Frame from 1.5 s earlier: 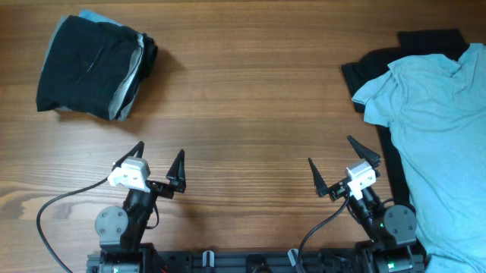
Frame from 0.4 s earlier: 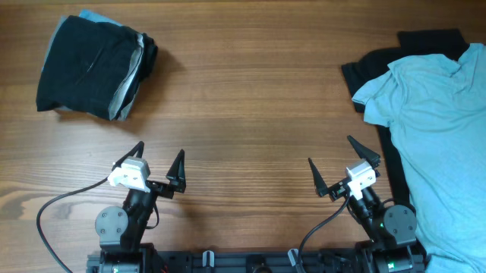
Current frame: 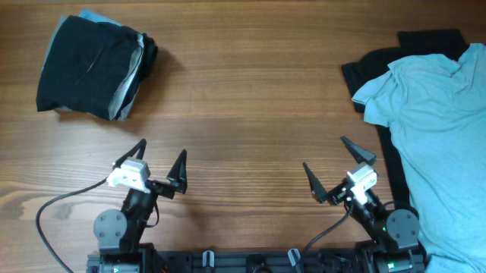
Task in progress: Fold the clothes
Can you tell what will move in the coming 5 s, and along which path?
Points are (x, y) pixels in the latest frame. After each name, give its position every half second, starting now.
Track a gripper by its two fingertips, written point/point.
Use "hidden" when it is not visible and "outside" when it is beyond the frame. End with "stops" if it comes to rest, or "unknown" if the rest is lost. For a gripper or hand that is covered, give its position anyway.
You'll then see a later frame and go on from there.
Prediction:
light blue t-shirt: (444, 144) (444, 144) (444, 144) (444, 144) (444, 144) (444, 144) (444, 144) (444, 144) (446, 144) (435, 135) (342, 131)
robot's left gripper: (143, 139)/(181, 149) (111, 109)/(154, 109) (127, 82)/(166, 74) (130, 85)/(168, 76) (130, 88)/(169, 79) (131, 89)/(169, 80) (130, 89)/(168, 80) (130, 89)/(168, 80) (130, 89)/(168, 80) (124, 88)/(163, 79) (57, 90)/(107, 73)
robot's right gripper: (305, 164)/(340, 138) (312, 138)/(347, 125) (330, 50)/(366, 54) (365, 69)/(386, 82) (361, 80)/(371, 86) (375, 81)/(392, 93) (370, 82)/(381, 91) (367, 89)/(374, 95) (382, 82)/(382, 83) (390, 29)/(390, 29) (162, 172)/(176, 159)

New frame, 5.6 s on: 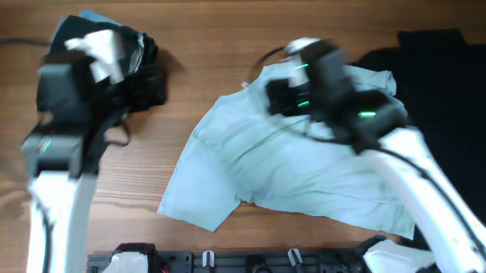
light blue t-shirt: (298, 150) (298, 150) (297, 150) (290, 147) (270, 140) (270, 140) (270, 140) (260, 135) stops
stack of folded dark clothes: (95, 66) (95, 66) (95, 66) (94, 66) (92, 66) (93, 67) (93, 67) (84, 66) stops
robot's left gripper: (124, 77)/(166, 70) (194, 79)/(225, 77) (222, 101)/(233, 103) (193, 103)/(193, 103) (156, 81)/(176, 76) (224, 65)/(230, 66) (220, 71)/(221, 72) (159, 43)/(160, 43) (172, 35)/(190, 29) (189, 54)/(220, 56) (187, 57)/(220, 60)
robot's right gripper: (270, 86)/(302, 85) (330, 76)/(361, 88) (328, 78)/(359, 90) (328, 82)/(359, 94) (334, 84)/(366, 95) (335, 86)/(367, 98) (334, 92)/(366, 103) (333, 107)/(364, 118) (354, 79)/(381, 88) (361, 93)/(374, 98) (424, 103)/(440, 118)

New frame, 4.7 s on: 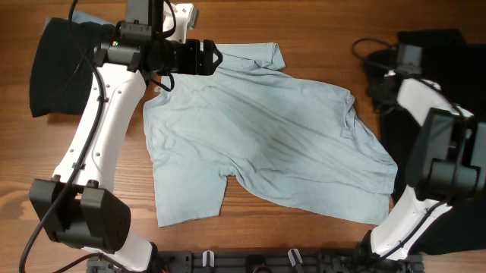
light blue t-shirt: (260, 135) (260, 135) (260, 135) (260, 135) (260, 135) (260, 135) (260, 135) (260, 135) (265, 131) (270, 127) (270, 127)
black garment: (443, 137) (451, 144) stops
robot's left gripper: (188, 56)/(220, 58) (187, 57)/(221, 60) (186, 57)/(221, 60) (186, 57)/(221, 60) (185, 57)/(220, 60) (184, 57)/(219, 59) (184, 57)/(218, 59) (184, 57)/(218, 60) (183, 56)/(218, 59) (184, 54)/(218, 57) (204, 54)/(221, 56)
robot's right gripper: (379, 92)/(388, 97) (414, 92)/(437, 112) (340, 103)/(365, 111) (346, 115)/(358, 119) (343, 118)/(355, 121) (343, 126)/(356, 129) (343, 131)/(354, 134) (341, 133)/(348, 135) (367, 107)/(367, 107) (422, 42)/(422, 42) (412, 67)/(441, 76)

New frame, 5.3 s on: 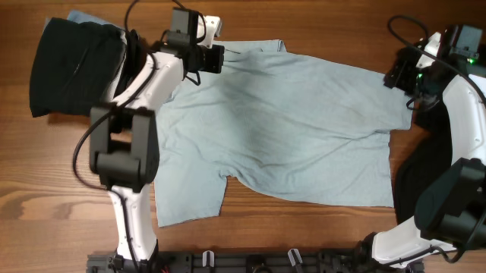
light blue t-shirt: (270, 127) (264, 124) (253, 118) stops
robot's left gripper: (223, 58)/(223, 58) (199, 49)/(199, 49) (155, 10)/(162, 7) (161, 30)/(178, 24) (185, 72)/(207, 73) (182, 79)/(205, 81) (176, 80)/(204, 81) (149, 116)/(168, 112) (144, 129)/(179, 122) (143, 175)/(164, 163) (157, 173)/(157, 173)
robot's right gripper: (382, 80)/(407, 92) (342, 105)/(366, 114) (334, 138)/(361, 150) (347, 102)/(368, 113) (371, 78)/(391, 90) (381, 67)/(381, 67) (379, 46)/(412, 57) (377, 59)/(408, 77) (361, 100)/(391, 122) (345, 136)/(373, 158) (342, 149)/(369, 172)

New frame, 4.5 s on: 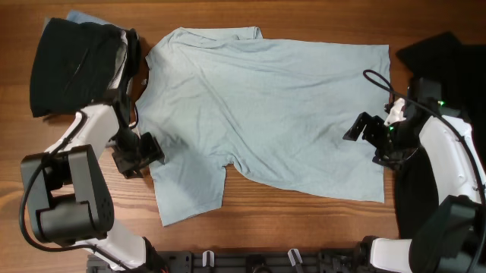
robot's left gripper: (144, 175)/(163, 164) (156, 173)/(156, 173) (133, 171)/(133, 171) (129, 170)/(138, 162) (145, 176)/(163, 164) (144, 178)/(164, 165) (143, 180)/(166, 165) (157, 176)/(157, 176) (140, 153)/(149, 148) (141, 184)/(162, 170) (146, 177)/(156, 171)
robot's right gripper: (345, 137)/(373, 159) (342, 150)/(369, 173) (340, 168)/(365, 195) (342, 175)/(366, 204) (349, 188)/(364, 211) (347, 201)/(347, 202) (356, 186)/(357, 187) stops

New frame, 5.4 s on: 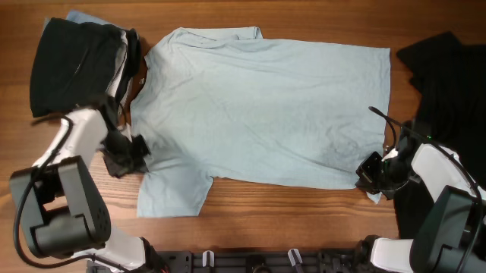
light blue t-shirt: (253, 115) (257, 108) (259, 108) (259, 108) (259, 108) (259, 108) (259, 108) (259, 108) (260, 110) (262, 102) (266, 93)
robot's left gripper: (146, 171)/(146, 171) (122, 155)/(122, 155) (105, 147)/(116, 140) (154, 182)/(173, 170) (164, 184)/(164, 184) (120, 145)/(120, 145) (149, 166)/(168, 159) (161, 175)/(174, 171) (160, 174)/(160, 174) (134, 150)/(134, 150) (143, 128)/(143, 128)
robot's right gripper: (358, 184)/(358, 185) (367, 179)/(367, 179) (375, 172)/(375, 172) (376, 167)/(376, 167) (376, 165)/(377, 165) (376, 169)/(377, 169) (377, 168)/(377, 168) (377, 168)/(377, 168) (377, 167)/(378, 167) (376, 166)/(377, 167) (379, 142)/(379, 142)

